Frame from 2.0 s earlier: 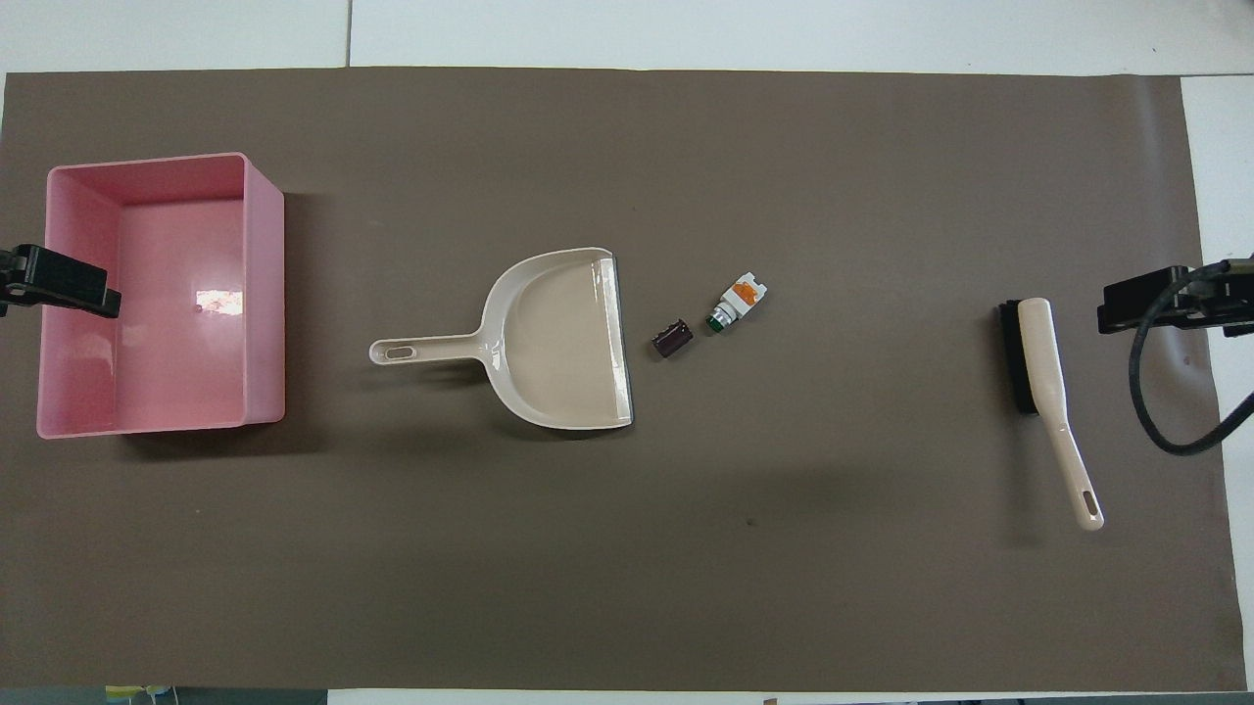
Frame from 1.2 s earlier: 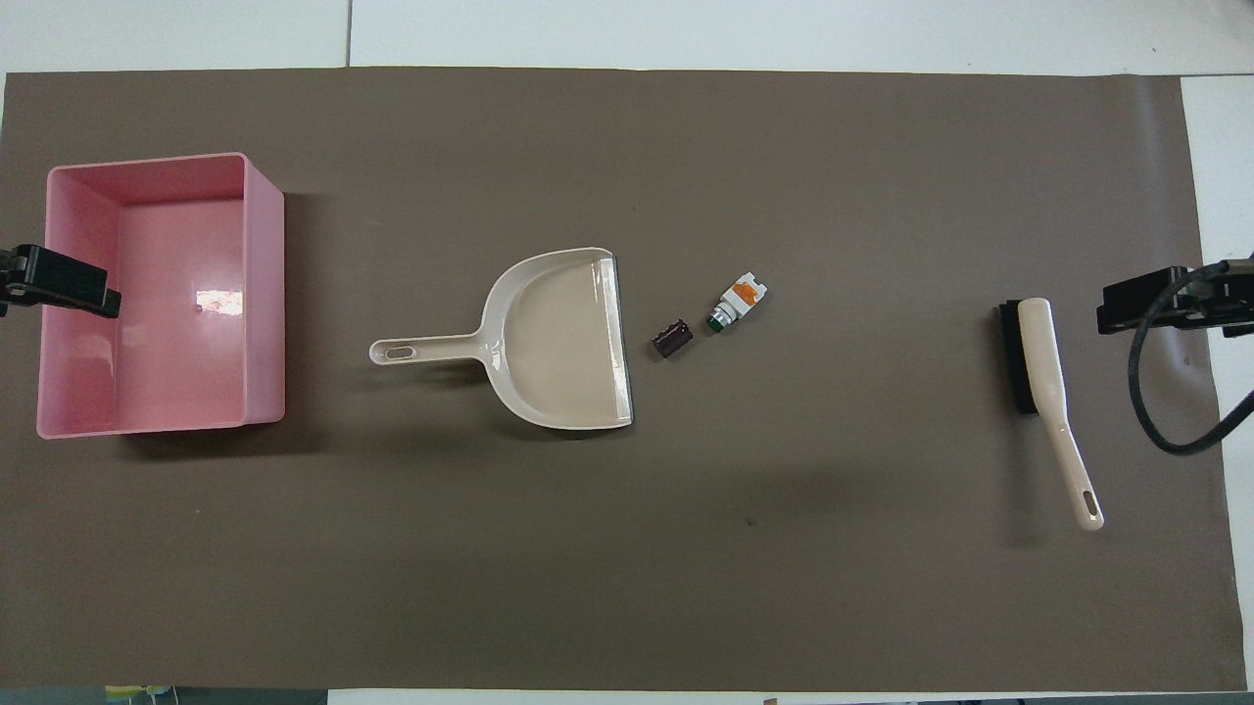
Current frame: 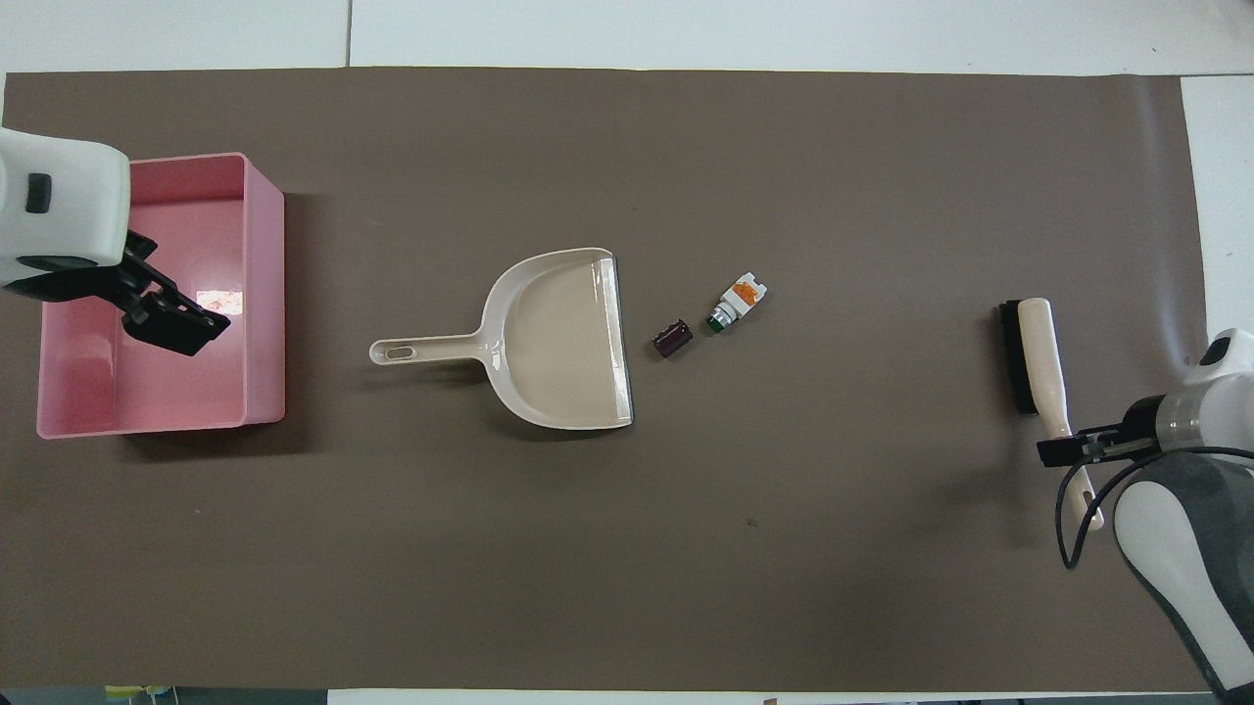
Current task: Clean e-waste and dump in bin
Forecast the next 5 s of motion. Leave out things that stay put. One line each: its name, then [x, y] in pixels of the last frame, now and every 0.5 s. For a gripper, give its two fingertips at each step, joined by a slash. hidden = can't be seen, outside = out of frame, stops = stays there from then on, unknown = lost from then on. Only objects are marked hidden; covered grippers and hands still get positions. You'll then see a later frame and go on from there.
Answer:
beige hand brush with black bristles: [1048, 400] [1048, 400] [1048, 400] [1041, 398] [966, 377] [895, 363] [856, 348] [818, 327] [812, 338] [779, 353] [690, 399]
dark cylindrical capacitor: [672, 339] [672, 339] [672, 339] [672, 339] [672, 339] [672, 339] [672, 339] [672, 339] [672, 339] [670, 339] [633, 362]
white and orange push-button switch: [737, 302] [737, 302] [737, 302] [737, 302] [737, 302] [737, 302] [737, 302] [737, 302] [737, 302] [717, 318] [664, 368]
robot's left gripper: [215, 323]/[146, 252] [372, 350]/[337, 273] [442, 370]/[419, 300] [463, 384]/[442, 316] [468, 384]/[446, 317] [476, 381]/[454, 317] [469, 360]/[461, 336] [455, 353]/[447, 328] [447, 367]/[443, 341] [456, 366]/[451, 340] [462, 369]/[458, 343]
robot's right gripper: [1123, 434]/[1047, 449] [1102, 466]/[1032, 478] [1086, 469]/[1040, 476] [1074, 466]/[1055, 469] [1001, 436]/[980, 439] [914, 434]/[893, 440] [886, 405]/[865, 411] [851, 387]/[831, 395] [851, 397]/[832, 405] [820, 413]/[802, 422] [725, 473]/[707, 480]

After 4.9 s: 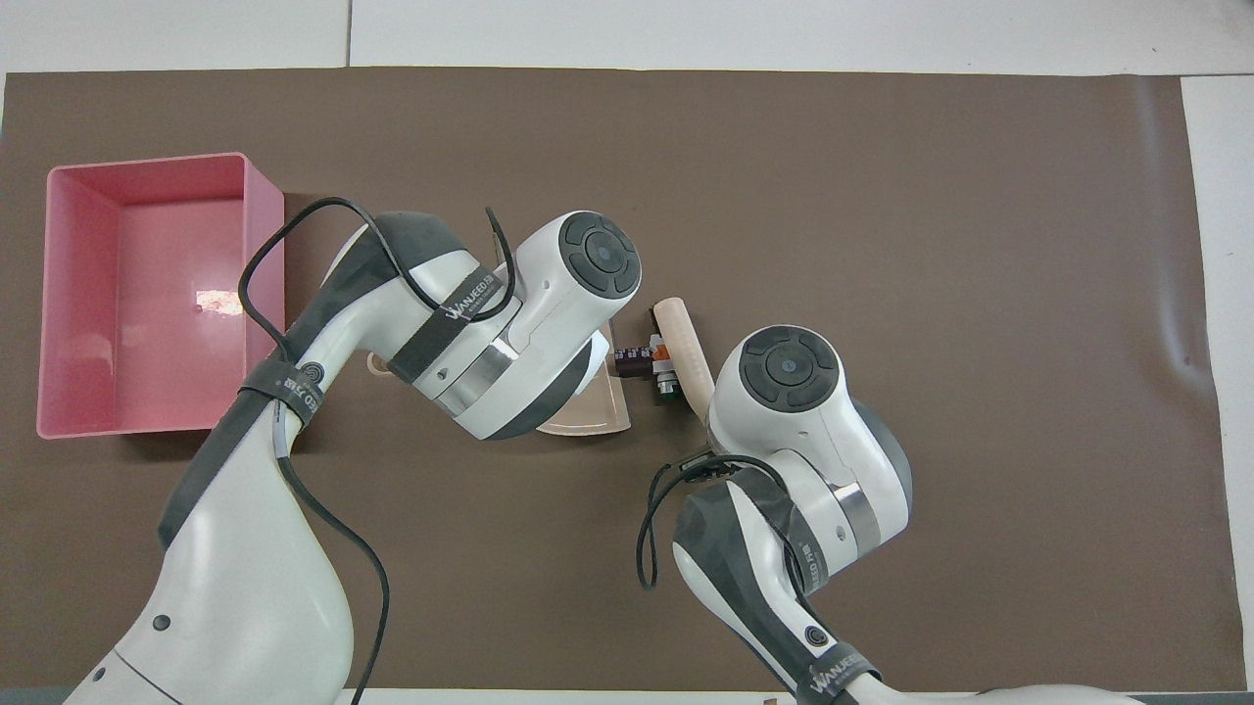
beige dustpan: [525, 347] [532, 350] [545, 352] [527, 338] [443, 294] [284, 256] [79, 250] [18, 274] [26, 286] [56, 298] [51, 309]
beige hand brush with black bristles: [701, 396] [627, 421] [623, 423] [682, 410] [869, 356] [1013, 354] [1049, 382] [1055, 393] stops
dark cylindrical capacitor: [633, 362] hidden hidden hidden [429, 272] [290, 260] [82, 280] hidden [37, 251] [192, 246] [231, 219]
white and orange push-button switch: [664, 368] hidden [568, 401] [549, 386] [465, 347] [309, 318] [110, 318] [32, 338] [25, 340] [63, 346] [227, 352]
robot's left gripper: [461, 368]/[457, 342] [468, 371]/[465, 346] [477, 364]/[477, 339] [471, 353]/[471, 328] [377, 311]/[377, 283] [200, 290]/[196, 260] outside outside outside outside outside
robot's right gripper: [739, 464]/[721, 471] [651, 509]/[632, 515] [656, 499]/[637, 506] [692, 510]/[671, 515] [879, 437]/[855, 438] [1053, 424]/[1030, 427] [1079, 454]/[1058, 456] [1084, 464]/[1063, 465] [1092, 462]/[1056, 463] [1140, 372]/[1052, 383] [1245, 341]/[1130, 328]

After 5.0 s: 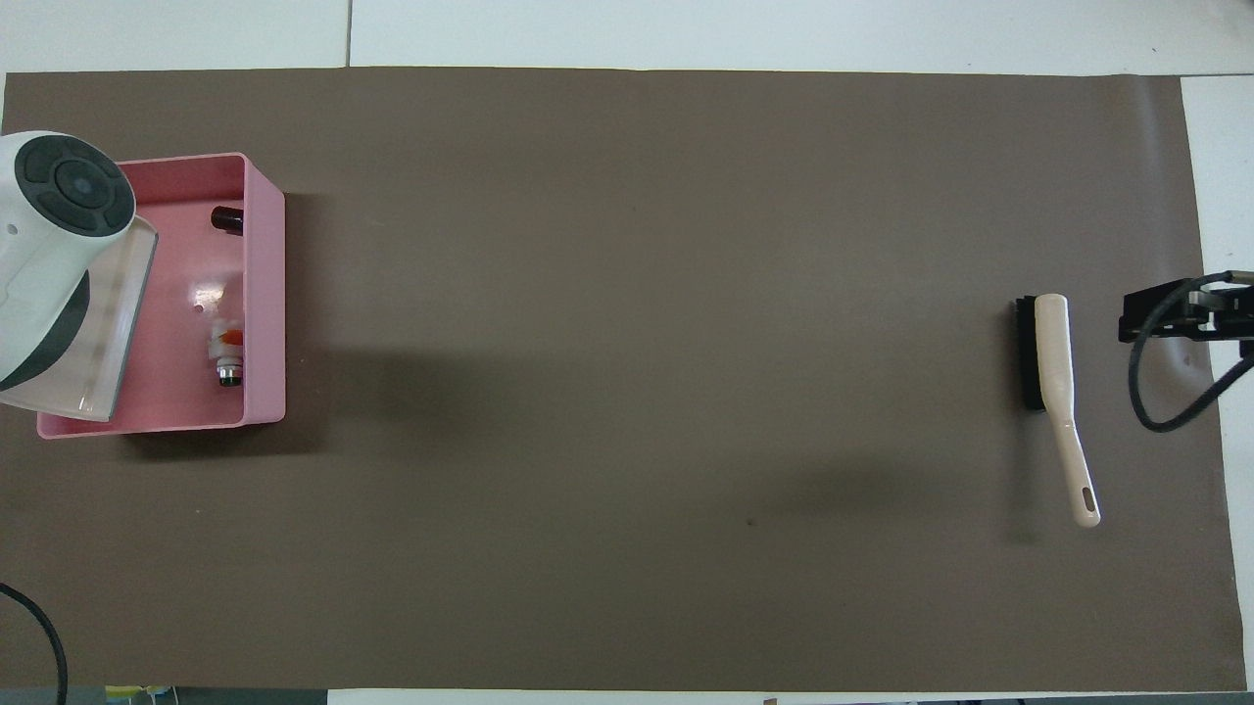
beige dustpan: [51, 309] [49, 291] [208, 303] [402, 338] [532, 353] [570, 356] [588, 358] stops
robot's left gripper: outside outside [69, 294]/[76, 262] [322, 343]/[324, 314] [463, 359]/[464, 332] [507, 361]/[507, 336] [518, 369]/[519, 338] [519, 380]/[509, 305] [417, 360]/[361, 299] [291, 320]/[203, 306] [137, 264]/[35, 268]
robot's right gripper: [1245, 341]/[1130, 328] outside/[1164, 315] outside/[1146, 318] outside/[1149, 315] outside/[1141, 314] stops

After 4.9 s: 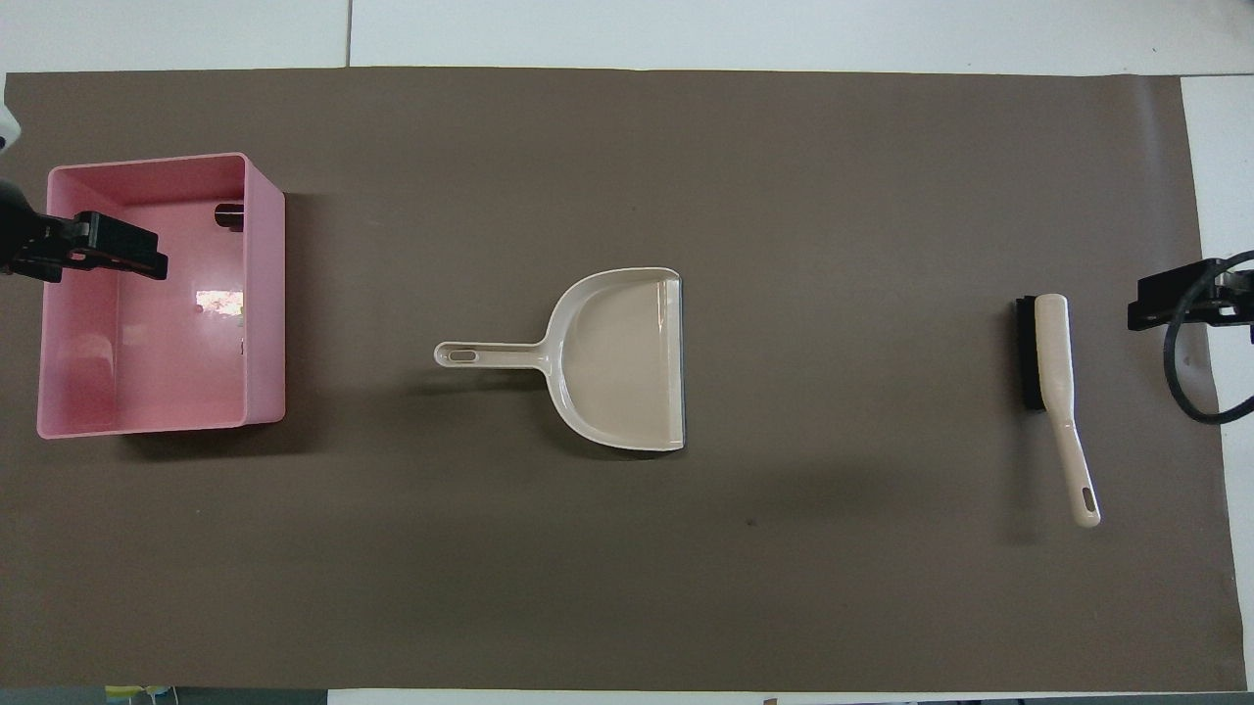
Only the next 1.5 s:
robot's left gripper: [155, 266]/[55, 270] [64, 300]/outside [42, 325]/outside [50, 314]/outside

